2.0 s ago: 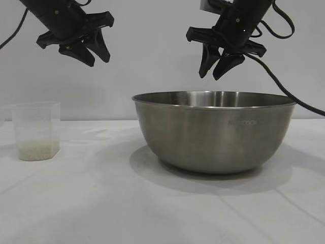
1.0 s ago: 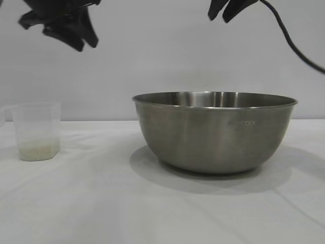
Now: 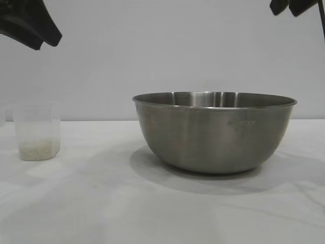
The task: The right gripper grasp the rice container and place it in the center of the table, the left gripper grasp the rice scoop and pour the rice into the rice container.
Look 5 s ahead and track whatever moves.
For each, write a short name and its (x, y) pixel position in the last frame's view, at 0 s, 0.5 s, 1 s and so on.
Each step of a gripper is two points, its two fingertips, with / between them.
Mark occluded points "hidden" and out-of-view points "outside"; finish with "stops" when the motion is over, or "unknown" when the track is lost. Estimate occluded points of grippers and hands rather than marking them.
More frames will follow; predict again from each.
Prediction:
stainless steel bowl: (214, 130) (214, 130) (214, 130) (214, 131) (201, 136) (181, 144) (178, 145) stops
left gripper: (38, 48)/(57, 43) (37, 47)/(56, 42) (36, 46)/(55, 40) (36, 46)/(55, 40) (24, 50)/(45, 44) (7, 55)/(29, 51) (1, 66)/(13, 60) (14, 63)/(31, 52) (3, 106)/(17, 95) (0, 83)/(10, 71) (0, 72)/(3, 60)
right gripper: (275, 13)/(296, 15) (295, 72)/(317, 75) (280, 82)/(302, 87) (275, 109)/(297, 114) (257, 87)/(275, 90) (231, 45)/(255, 49) (233, 15)/(258, 21) (234, 11)/(259, 17) (235, 12)/(260, 19) (243, 3)/(268, 11) outside

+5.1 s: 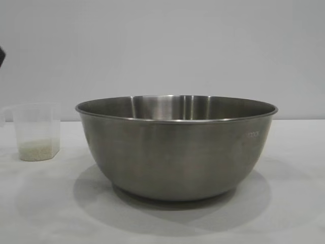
clear plastic rice scoop: (37, 131) (37, 131) (37, 131) (37, 131) (37, 131) (37, 131) (38, 131) (39, 131) (40, 129) (68, 66) (114, 46)
left gripper: (0, 71)/(2, 58) outside outside outside (0, 131)/(17, 132) (0, 134)/(8, 135) (0, 139)/(13, 143) (8, 129)/(23, 131) (27, 112)/(35, 115) (64, 46)/(58, 55) (129, 10)/(128, 18)

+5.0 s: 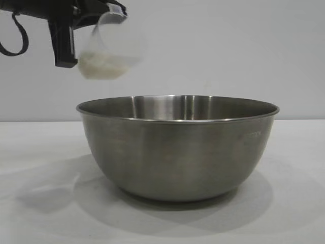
clear plastic rice scoop: (112, 47) (136, 43) (140, 49) (141, 52) (143, 29) (60, 38) (35, 120) (39, 142) stops
left gripper: (125, 10)/(125, 18) (163, 9)/(161, 17) (173, 13)/(169, 23) (176, 17)/(171, 26) (154, 1)/(150, 5) (50, 21)/(40, 29) (15, 109)/(17, 100) (1, 143)/(9, 146) outside outside outside

